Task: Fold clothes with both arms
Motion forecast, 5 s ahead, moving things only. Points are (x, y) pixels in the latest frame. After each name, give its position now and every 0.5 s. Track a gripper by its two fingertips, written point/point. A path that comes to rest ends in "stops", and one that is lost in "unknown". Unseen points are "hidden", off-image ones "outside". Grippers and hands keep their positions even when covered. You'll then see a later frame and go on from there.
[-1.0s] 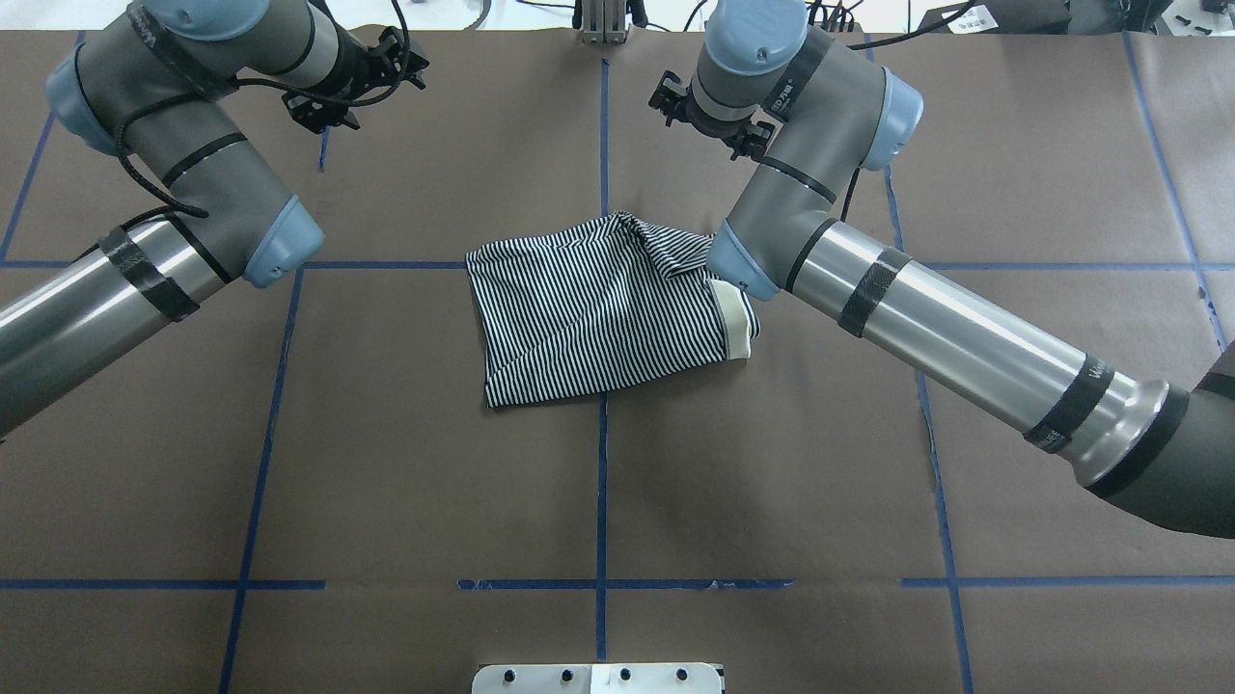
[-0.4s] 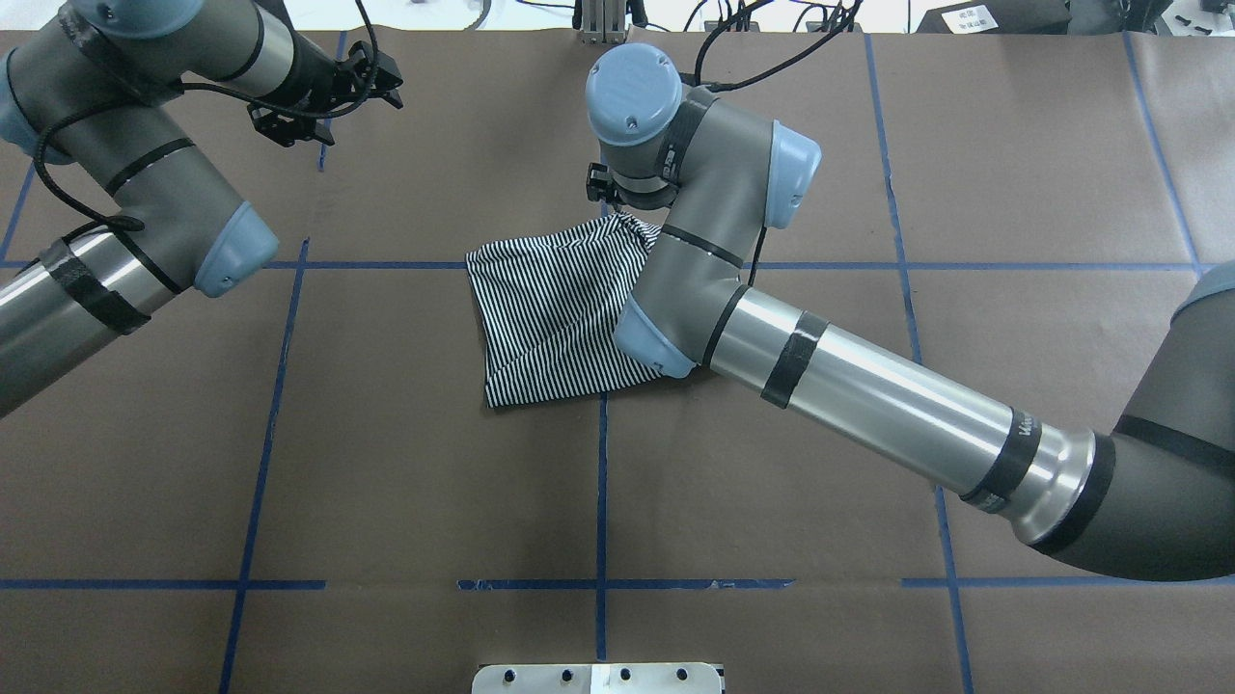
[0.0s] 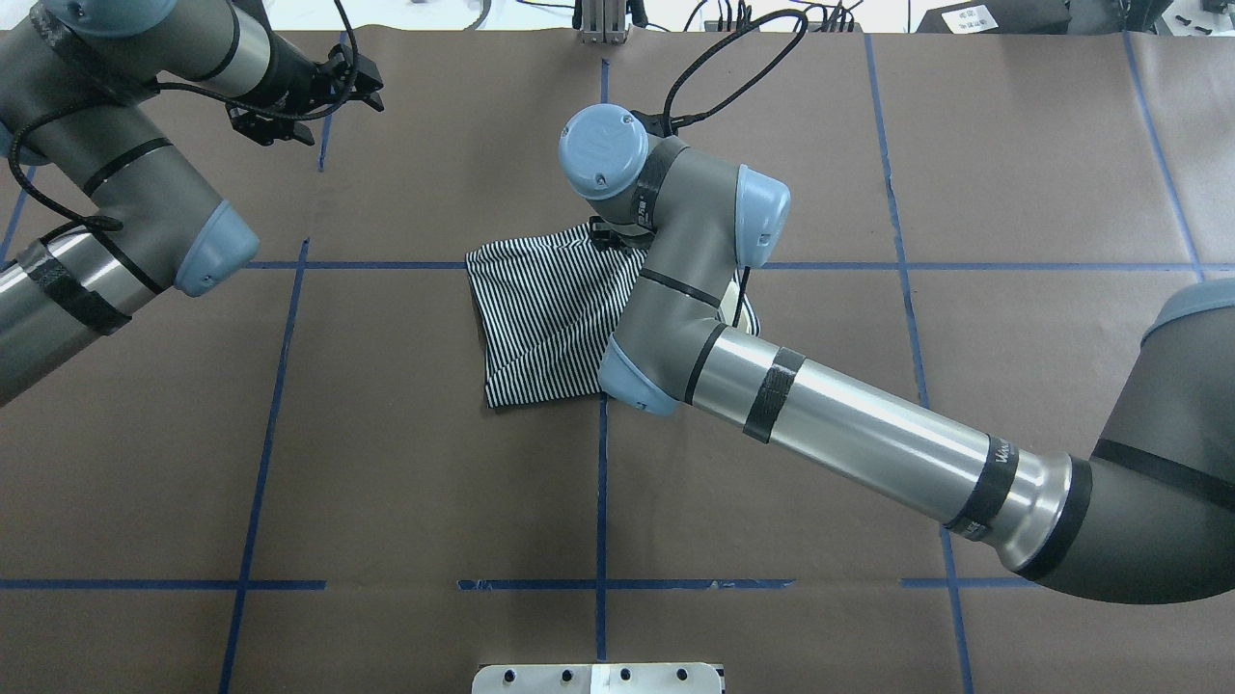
robot's left gripper: (314, 136)/(378, 106) (310, 141)/(374, 111) (314, 142)/(377, 112) (277, 127)/(343, 101) (35, 79)/(113, 87) outside outside outside outside outside outside
robot's right gripper: (632, 248)/(697, 240) (661, 254)/(723, 239) (728, 206)/(791, 183) (804, 146)/(871, 121) (1022, 131)/(1095, 109) (1226, 216)/outside outside outside outside outside outside

